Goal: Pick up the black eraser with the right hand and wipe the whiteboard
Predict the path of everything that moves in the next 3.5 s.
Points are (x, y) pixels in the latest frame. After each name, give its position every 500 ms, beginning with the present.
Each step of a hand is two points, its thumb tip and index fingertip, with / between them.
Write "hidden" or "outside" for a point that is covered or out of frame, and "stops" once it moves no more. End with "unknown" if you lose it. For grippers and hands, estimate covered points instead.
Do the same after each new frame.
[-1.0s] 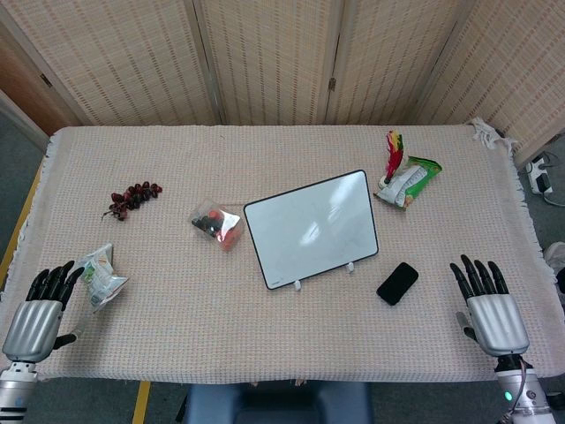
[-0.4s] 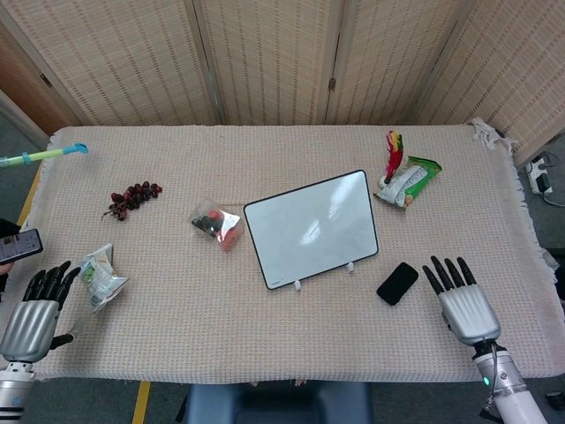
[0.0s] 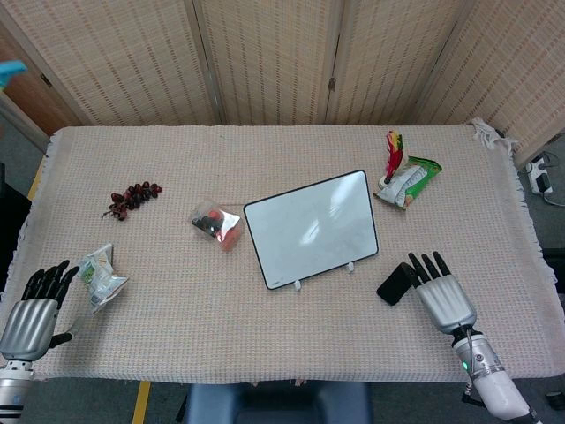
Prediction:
black eraser: (397, 284) (397, 284) (397, 284) (394, 281) (369, 266) (346, 241) (336, 231) (332, 228)
right robot hand: (426, 311)/(403, 264) (406, 299)/(389, 269) (400, 294)/(387, 270) (396, 291)/(383, 267) (376, 279)/(362, 254) (352, 256)/(339, 232) (342, 245)/(328, 221) (339, 245)/(321, 204)

